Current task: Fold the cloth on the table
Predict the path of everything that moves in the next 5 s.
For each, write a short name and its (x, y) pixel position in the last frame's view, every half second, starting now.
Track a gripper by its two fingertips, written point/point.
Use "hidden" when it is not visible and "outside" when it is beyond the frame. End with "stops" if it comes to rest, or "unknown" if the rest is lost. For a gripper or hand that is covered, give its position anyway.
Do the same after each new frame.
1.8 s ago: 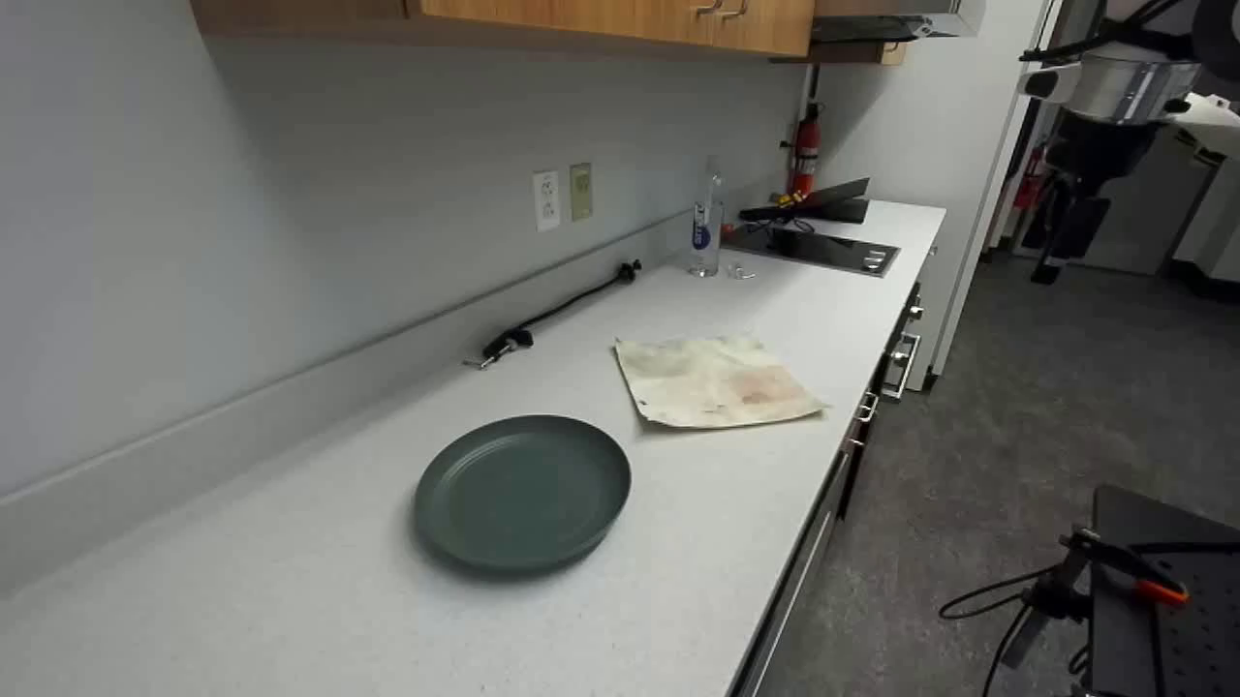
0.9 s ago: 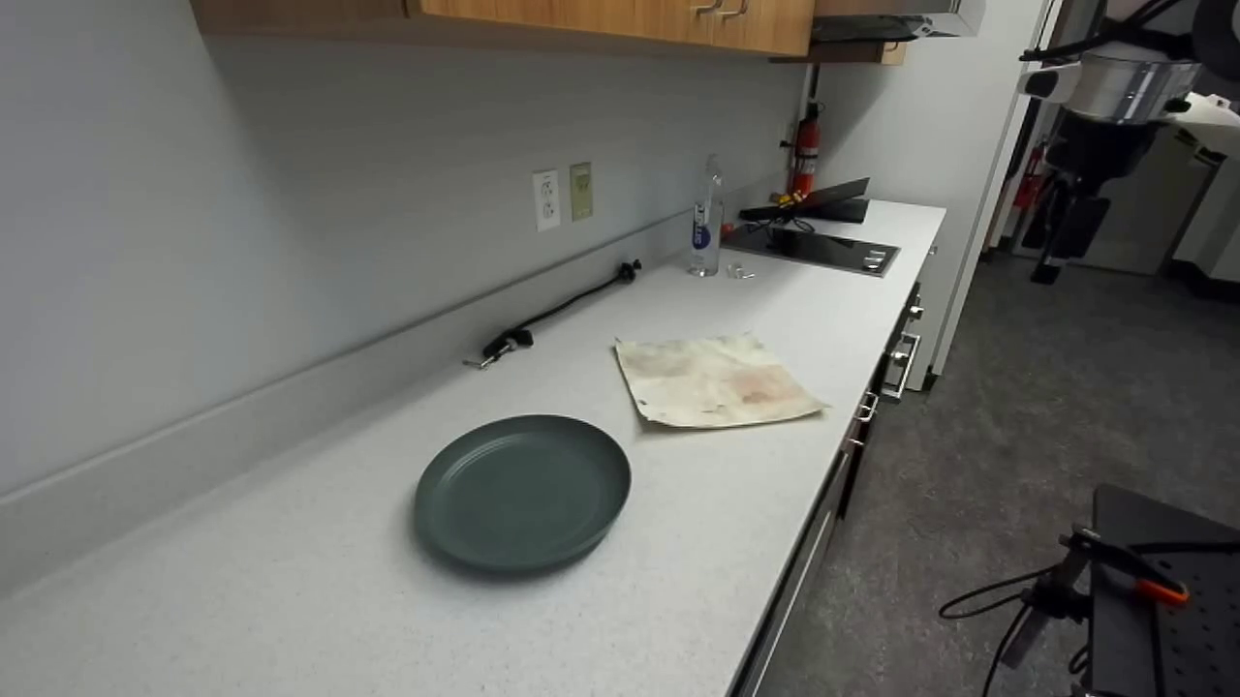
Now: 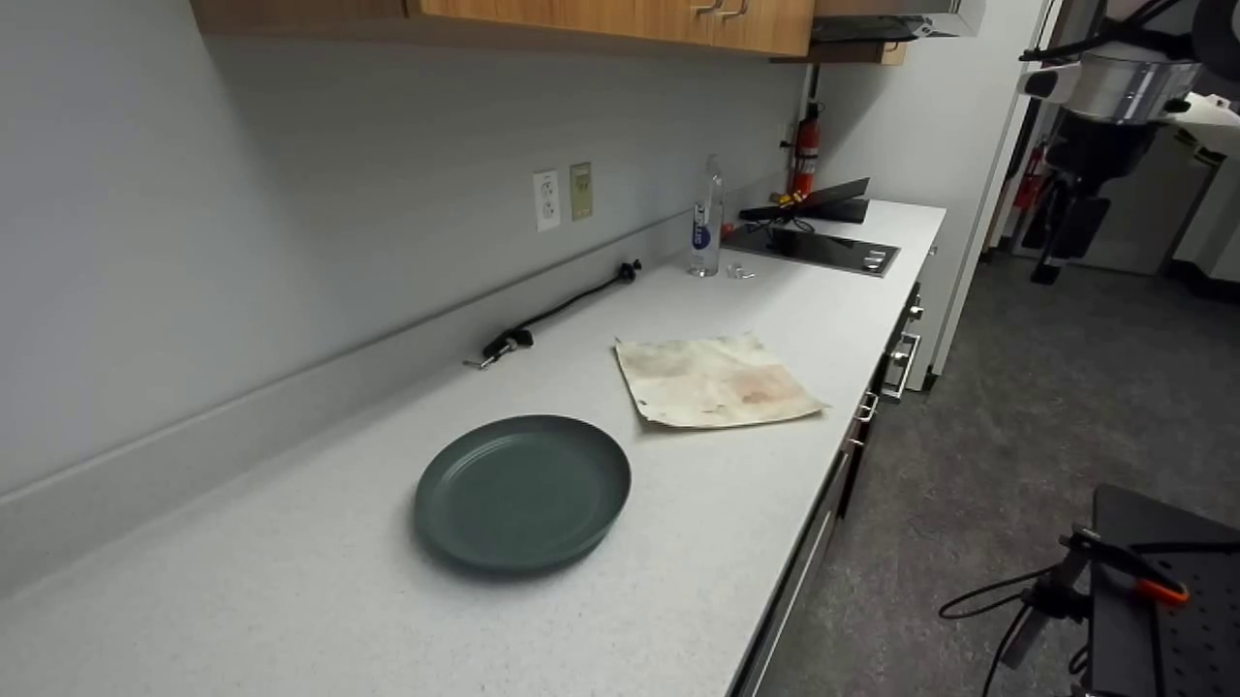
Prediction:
gripper: (1032, 244)/(1041, 278) (1009, 264)/(1011, 292) (997, 271)/(996, 298) (972, 268)/(974, 298) (917, 281)/(917, 309) (880, 313)/(871, 339) (879, 310)/(869, 336) (868, 332)/(851, 356) (855, 365)/(822, 383) (846, 376)/(804, 382) (834, 394)/(789, 395)

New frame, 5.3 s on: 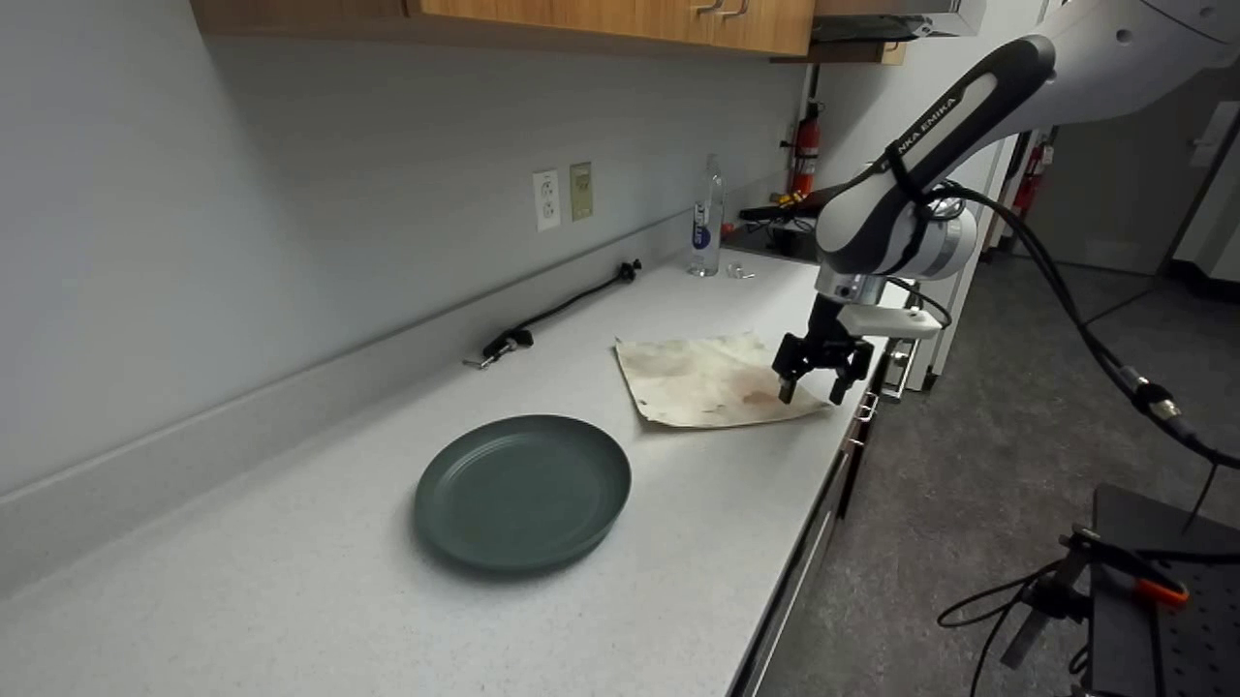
stained cream cloth: (713, 381) (713, 381) (713, 381) (713, 381) (712, 383) (732, 387) (761, 392) (756, 394) (739, 395) (727, 384) (722, 383)
gripper: (835, 402)/(788, 402) (834, 407)/(788, 407) (819, 401)/(772, 400) (817, 407)/(778, 406) (801, 410)/(789, 410) (808, 404)/(804, 404) (860, 392)/(857, 393) (841, 349)/(838, 351) (772, 342)/(769, 343) (746, 341)/(742, 343) (713, 349)/(709, 351)

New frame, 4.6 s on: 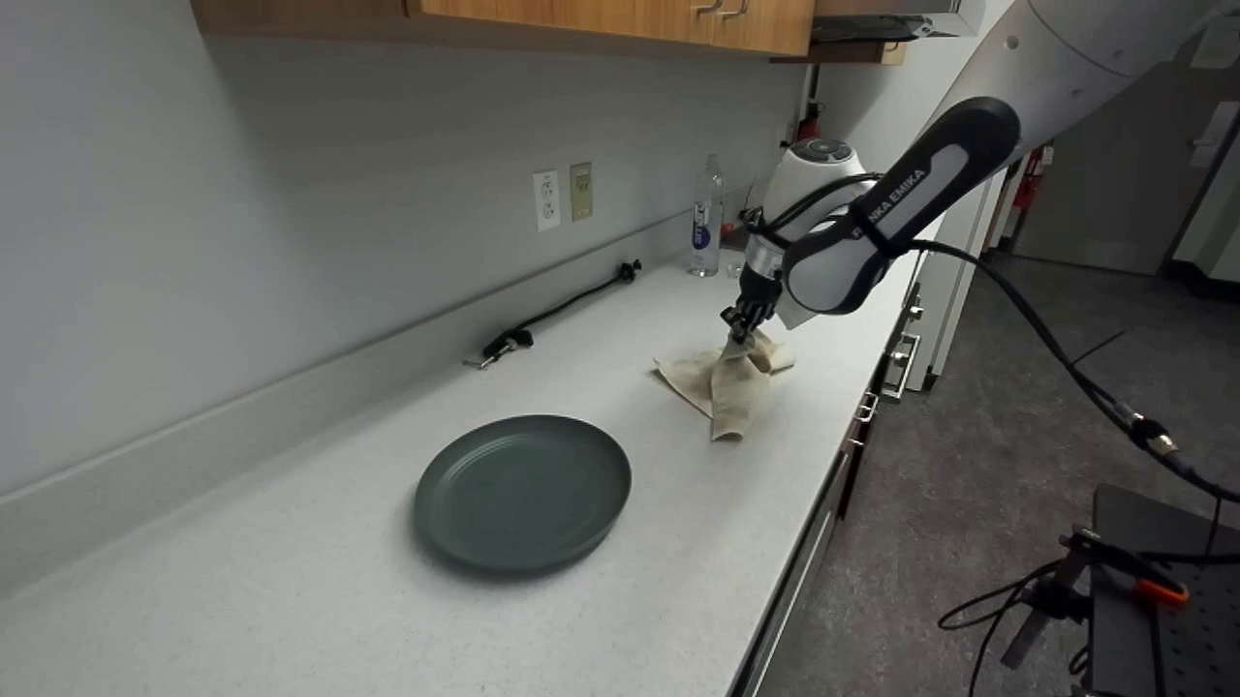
gripper: (742, 337)/(738, 339) (705, 353)/(702, 355) (692, 362)/(685, 365) (709, 348)/(682, 360) (749, 327)/(714, 347) (781, 320)/(747, 341) (794, 328)/(756, 345) (786, 337)/(744, 348) (779, 341)/(736, 349) (780, 345)/(737, 353) (762, 347)/(737, 352)

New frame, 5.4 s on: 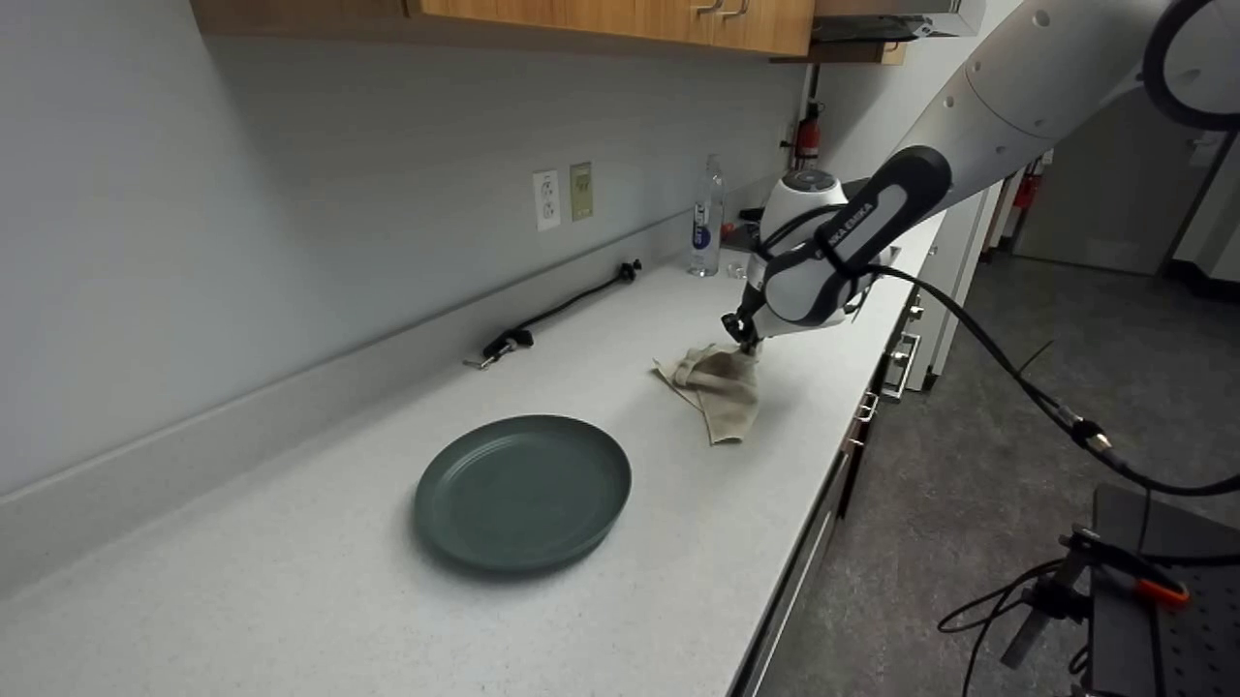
gripper: (749, 350)/(745, 350) (740, 340)/(739, 341) (730, 311)/(729, 311) (705, 352)/(704, 353) (739, 376)/(738, 377) (771, 391)/(761, 399) (793, 368)/(767, 392) (802, 295)/(782, 324) (789, 236)/(772, 264) stops

